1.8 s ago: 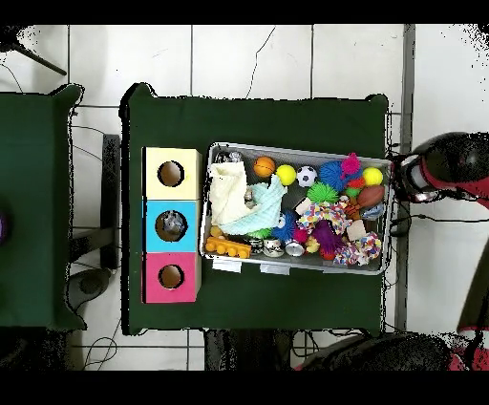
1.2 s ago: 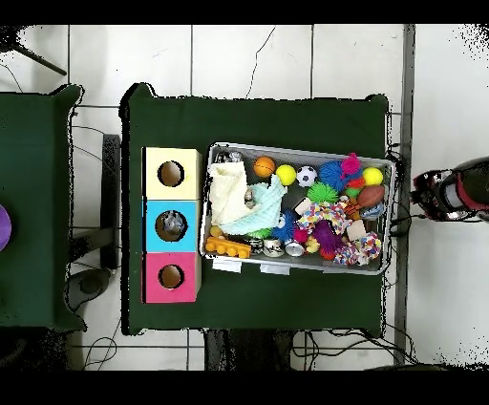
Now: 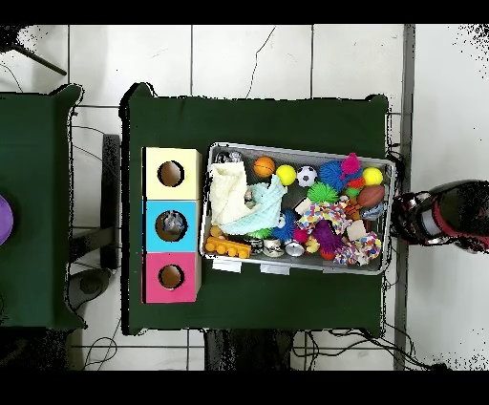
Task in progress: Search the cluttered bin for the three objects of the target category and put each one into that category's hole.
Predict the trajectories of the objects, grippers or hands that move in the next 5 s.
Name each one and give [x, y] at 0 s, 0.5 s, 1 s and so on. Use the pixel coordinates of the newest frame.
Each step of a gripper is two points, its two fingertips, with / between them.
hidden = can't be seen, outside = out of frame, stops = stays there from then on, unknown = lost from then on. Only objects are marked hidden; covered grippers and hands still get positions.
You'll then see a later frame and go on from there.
gripper: [404, 222]/[404, 222] [391, 228]/[391, 228] [371, 232]/[371, 232] [357, 234]/[357, 234] [356, 229]/[356, 229] [354, 203]/[354, 203] [350, 192]/[350, 192] [344, 189]/[344, 189] [339, 186]/[339, 186] [334, 185]/[334, 185] [334, 185]/[334, 185]

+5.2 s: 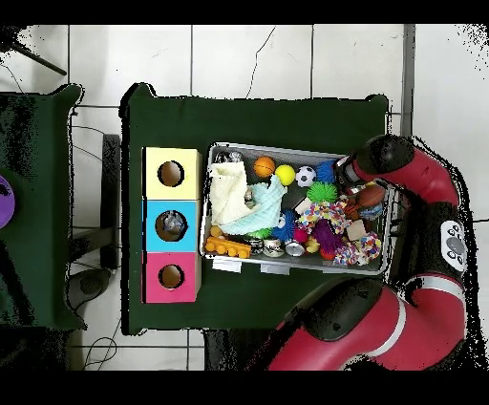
small orange basketball: [264, 167] [264, 167] [264, 167] [264, 167] [262, 166] [260, 166] [260, 166] [258, 165] [254, 165] stops
yellow ball: [285, 175] [285, 175] [285, 175] [283, 175] [281, 176] [278, 176] [277, 176] [276, 176] [272, 175] stops
small soccer ball: [306, 176] [306, 176] [305, 174] [304, 172] [301, 171] [298, 170] [297, 170] [295, 170] [291, 169] stops
blue spiky ball: [331, 173] [330, 173] [329, 173] [325, 172] [322, 172] [320, 171] [319, 171] [316, 171] [312, 170] stops
green spiky ball: [322, 195] [322, 195] [322, 194] [320, 193] [318, 193] [316, 193] [316, 193] stops
gripper: [333, 185]/[333, 185] [332, 185]/[332, 185] [327, 182]/[327, 182] [321, 179]/[321, 179] [315, 177]/[315, 177] [310, 174]/[310, 174] [309, 173]/[309, 173] [308, 172]/[308, 172] [301, 169]/[301, 169] stops

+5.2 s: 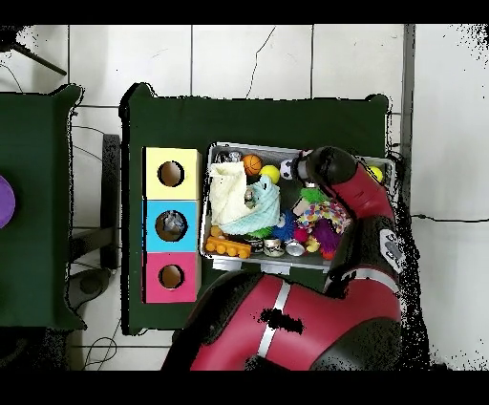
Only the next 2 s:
gripper: [303, 169]/[303, 169] [327, 189]/[327, 189] [372, 186]/[372, 186] [396, 182]/[396, 182] [408, 189]/[408, 189]

